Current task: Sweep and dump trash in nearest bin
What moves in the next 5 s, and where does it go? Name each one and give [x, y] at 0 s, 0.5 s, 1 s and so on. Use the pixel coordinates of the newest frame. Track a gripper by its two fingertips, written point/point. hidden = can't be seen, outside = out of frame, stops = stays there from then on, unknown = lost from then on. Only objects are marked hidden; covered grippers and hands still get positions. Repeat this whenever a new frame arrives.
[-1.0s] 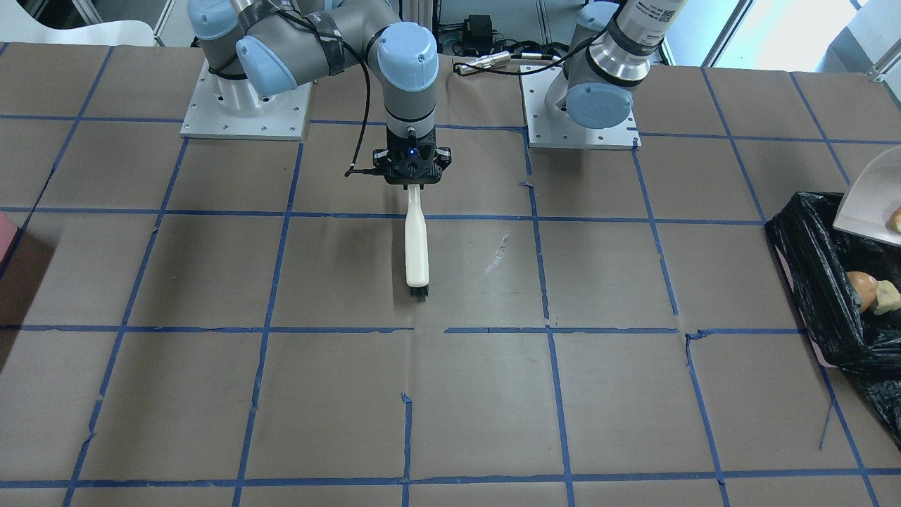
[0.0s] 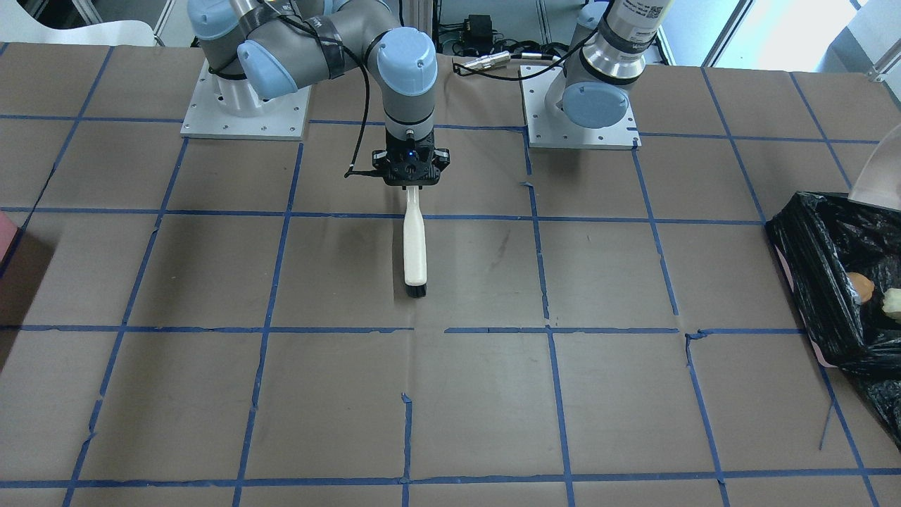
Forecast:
white hand brush with black bristles: [414, 232] [408, 232] [402, 232] [401, 232] stops
white plastic dustpan: [895, 173] [892, 175] [889, 177] [893, 184] [888, 205] [871, 242] [853, 278] [773, 329] [690, 379] [584, 396] [478, 414]
robot's left gripper: outside outside outside outside outside outside outside [843, 226]/[819, 216] [739, 271]/[717, 262] [625, 295]/[604, 288] [518, 306]/[498, 299]
robot's right gripper: [418, 187]/[405, 188] [426, 186]/[395, 187] [434, 189]/[387, 189] [423, 206]/[372, 205] [365, 239]/[307, 231] [277, 239]/[206, 226] [226, 244]/[152, 231] stops

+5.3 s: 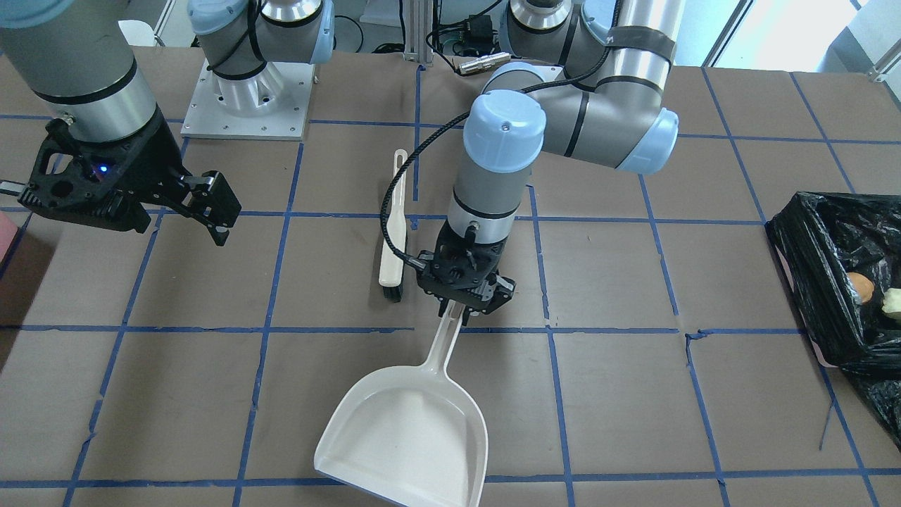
white hand brush with black bristles: [393, 234] [392, 234] [392, 234] [391, 234] [391, 234] [391, 234] [391, 234] [377, 237] [356, 241] stops
white plastic dustpan: [407, 425] [402, 421] [397, 416] stops
robot's left gripper: [461, 319]/[442, 312] [423, 317]/[404, 310] [424, 313]/[405, 307] [434, 310]/[415, 305] [449, 311]/[402, 298] [505, 305]/[447, 293] [619, 235]/[552, 225] [673, 175]/[601, 168] [676, 172]/[604, 165] stops
robot's right gripper: [220, 240]/[147, 228] [220, 240]/[147, 228] [221, 240]/[148, 228] [222, 240]/[149, 228] [222, 240]/[149, 228] [222, 240]/[149, 228] [224, 239]/[151, 227] [242, 224]/[172, 213] stops

